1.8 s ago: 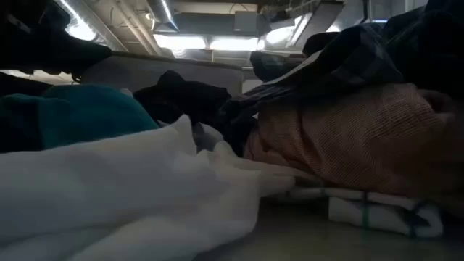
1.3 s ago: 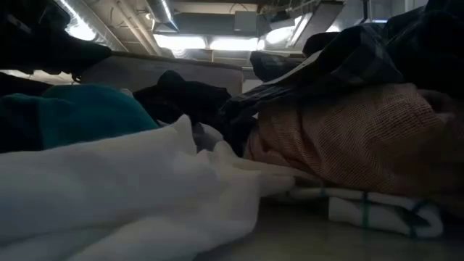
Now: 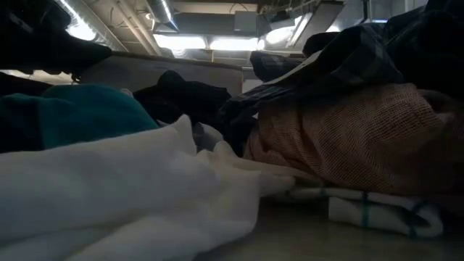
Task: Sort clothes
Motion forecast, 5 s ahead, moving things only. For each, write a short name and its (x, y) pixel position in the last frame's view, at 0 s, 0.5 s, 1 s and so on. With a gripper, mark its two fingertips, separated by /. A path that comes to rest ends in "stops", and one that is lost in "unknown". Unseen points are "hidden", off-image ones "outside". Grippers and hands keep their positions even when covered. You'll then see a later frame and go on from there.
black garment with white tag: (47, 109) (47, 109) (47, 109) (47, 109) (47, 109) (47, 109) (47, 109) (49, 109) (70, 88) (104, 71) (151, 52)
teal garment: (81, 125) (81, 125) (81, 125) (81, 125) (81, 125) (81, 125) (81, 125) (81, 124) (85, 119) (104, 118) (130, 130)
large white fleece cloth: (127, 196) (127, 196) (127, 196) (127, 196) (127, 196) (127, 196) (127, 196) (127, 196) (132, 195) (137, 195) (141, 196)
small white garment: hidden hidden hidden hidden hidden hidden hidden hidden hidden (168, 129) (154, 125)
robot's left gripper: (111, 56)/(111, 56) (109, 48)/(109, 47) outside outside (181, 34)/(181, 34) (173, 39)/(168, 30) (106, 82)/(97, 72) (102, 115)/(93, 111) (106, 105)/(105, 105) (162, 7)/(162, 7) outside
robot's right gripper: (392, 56)/(391, 56) (387, 43)/(386, 44) (379, 41)/(379, 42) (379, 40)/(379, 41) (381, 39)/(380, 39) (382, 39)/(381, 40) (382, 43)/(381, 43) (380, 45)/(379, 45) stops

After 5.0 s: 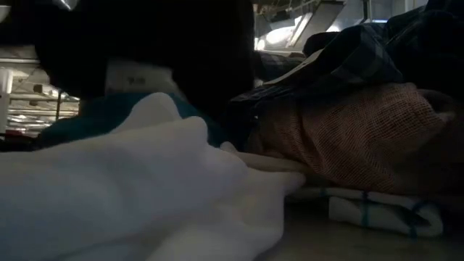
black garment with white tag: (151, 52) (183, 45) (198, 35) (175, 33) (166, 53) hidden hidden hidden hidden hidden hidden
teal garment: (130, 130) (120, 137) (112, 141) stops
robot's left gripper: outside outside outside outside (174, 27)/(174, 27) (168, 72)/(169, 72) (165, 79)/(168, 81) (170, 52)/(175, 52) (190, 17)/(189, 9) (195, 55)/(191, 48) (197, 123)/(191, 124)

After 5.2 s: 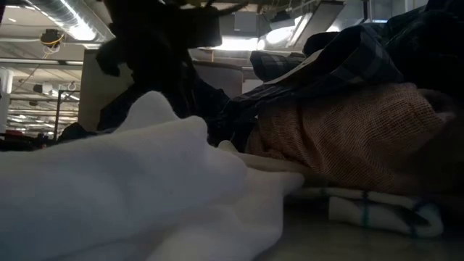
small dark bunched garment: (192, 129) (192, 129) (198, 86) (204, 43) (200, 10) (182, 38) (168, 56) hidden hidden hidden hidden
robot's left gripper: (198, 134)/(192, 138) (202, 137)/(200, 138) (204, 123)/(203, 123) (211, 33)/(211, 33) outside (186, 20)/(186, 20) (170, 48)/(170, 48) (164, 56)/(167, 58) (175, 39)/(180, 42) (179, 2)/outside outside

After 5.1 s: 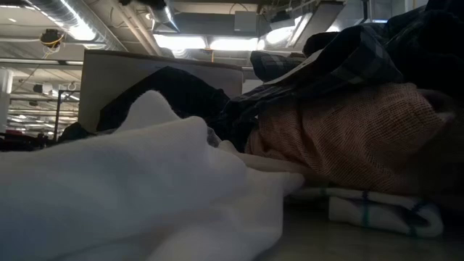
long dark sock with tag: (18, 151) (18, 151) (18, 151) (18, 151) (27, 98) (116, 54) (180, 31) (181, 33) (172, 52) (168, 63) hidden
robot's left gripper: (164, 8)/outside (103, 87)/(82, 74) (39, 156)/outside (18, 177)/(1, 176) (40, 111)/(39, 111) outside outside (182, 4)/(182, 4) (171, 34)/(172, 35) (167, 47)/(168, 48) (162, 50)/(168, 52)

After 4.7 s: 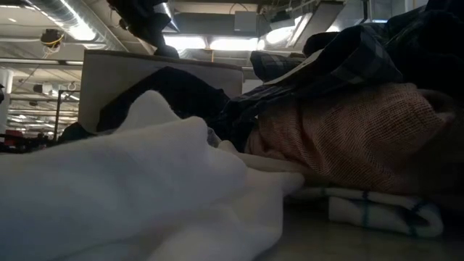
teal garment: (112, 141) (112, 141) (112, 141) (112, 141) (112, 141) (112, 141) (112, 141) (115, 137) (127, 114) (139, 92) hidden
small white garment: (152, 125) (152, 125) (152, 125) (152, 125) (152, 125) (152, 125) (152, 125) (158, 119) (189, 88) (220, 58) (226, 44)
robot's left gripper: (165, 49)/(166, 50) (168, 35)/(174, 36) (175, 18)/(179, 11) (191, 13)/outside (184, 21)/outside (162, 72)/(151, 50) (157, 96)/(133, 67) (189, 142)/(147, 151) (202, 141)/(201, 141) outside outside
robot's right gripper: (378, 47)/(377, 47) (378, 47)/(377, 47) (378, 47)/(377, 47) (382, 41)/(381, 42) (382, 20)/(381, 21) outside outside outside outside outside outside

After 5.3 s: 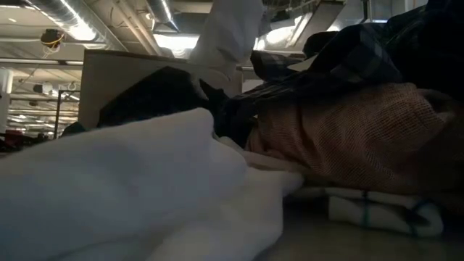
small white garment: (226, 38) (206, 35) hidden hidden hidden hidden hidden hidden hidden hidden hidden
robot's left gripper: outside outside (177, 39)/(177, 39) (166, 68)/(166, 69) (170, 57)/(176, 58) (207, 4)/outside (213, 31)/(210, 10) (220, 90)/(216, 70) (233, 164)/(234, 162) (235, 174)/(235, 176) (233, 161)/(233, 161)

